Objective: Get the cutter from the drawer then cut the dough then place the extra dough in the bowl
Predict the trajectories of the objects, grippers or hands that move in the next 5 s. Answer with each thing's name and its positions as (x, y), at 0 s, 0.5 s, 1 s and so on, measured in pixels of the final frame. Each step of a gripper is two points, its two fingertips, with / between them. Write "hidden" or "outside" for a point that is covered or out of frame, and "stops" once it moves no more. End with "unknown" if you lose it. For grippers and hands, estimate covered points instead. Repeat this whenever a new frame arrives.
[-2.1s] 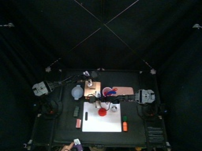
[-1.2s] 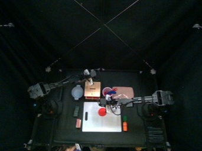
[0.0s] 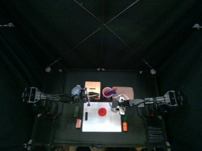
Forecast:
round metal dough cutter: (114, 108) (114, 108) (110, 109) (106, 110) (103, 111) stops
robot's left gripper: (97, 93)/(98, 97) (95, 94)/(96, 98) (94, 95)/(95, 99) (93, 96)/(94, 100) (93, 96)/(94, 100) (93, 96)/(94, 100) (93, 96)/(94, 100) (93, 96)/(94, 101) (93, 97)/(94, 101) (97, 102)/(97, 108) (100, 107)/(101, 114)
robot's right gripper: (114, 110)/(114, 105) (114, 110)/(114, 106) (109, 110)/(109, 109) (103, 111)/(103, 110) (102, 112)/(102, 111) (103, 111)/(103, 110) (102, 112)/(102, 111) (102, 113)/(102, 110) (103, 113)/(103, 108) (107, 112)/(106, 106) (108, 112)/(107, 107)

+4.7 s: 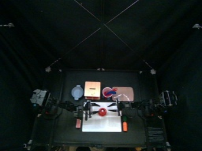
robot's left gripper: (98, 104)/(99, 111) (101, 108)/(101, 114) (100, 107)/(100, 114) (100, 107)/(100, 114) (100, 107)/(100, 114) (100, 107)/(100, 114) (100, 109)/(100, 113) stops
robot's right gripper: (108, 112)/(108, 106) (106, 113)/(105, 107) (105, 113)/(105, 108) (106, 114)/(105, 109) (105, 114)/(104, 109) (104, 116)/(104, 110) (104, 116)/(104, 110) (104, 116)/(103, 111) (104, 114)/(104, 112) stops

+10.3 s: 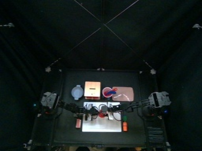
round metal dough cutter: (102, 113) (103, 111) (106, 110) (110, 110) (109, 111) (105, 110) (103, 111) stops
robot's right gripper: (102, 116)/(102, 110) (102, 114)/(102, 111) (104, 112)/(104, 110) (112, 110)/(112, 109) (109, 111)/(108, 109) (103, 112)/(103, 110) (102, 113)/(102, 111) stops

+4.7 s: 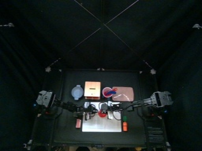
robot's left gripper: (98, 108)/(98, 112) (98, 108)/(98, 112) (98, 108)/(98, 112) (98, 108)/(98, 112) (98, 107)/(98, 113) (100, 108)/(100, 115) (101, 108)/(101, 115) (101, 110)/(101, 115) stops
robot's right gripper: (102, 114)/(102, 112) (102, 114)/(102, 112) (103, 114)/(103, 112) (102, 115)/(102, 112) (105, 115)/(105, 109) (106, 116)/(105, 109) (105, 117)/(104, 111) (105, 118)/(104, 112) (105, 118)/(104, 112) (105, 117)/(104, 113) (105, 116)/(105, 114)

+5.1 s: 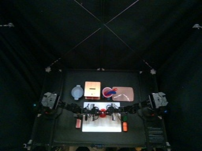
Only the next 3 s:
robot's left gripper: (101, 111)/(101, 115) (101, 112)/(100, 115) (102, 109)/(101, 115) (102, 107)/(102, 114) (99, 107)/(100, 113) (100, 108)/(100, 112) (100, 111)/(100, 115)
robot's right gripper: (105, 116)/(105, 115) (105, 116)/(105, 115) (105, 116)/(104, 114) (104, 118)/(103, 112) stops

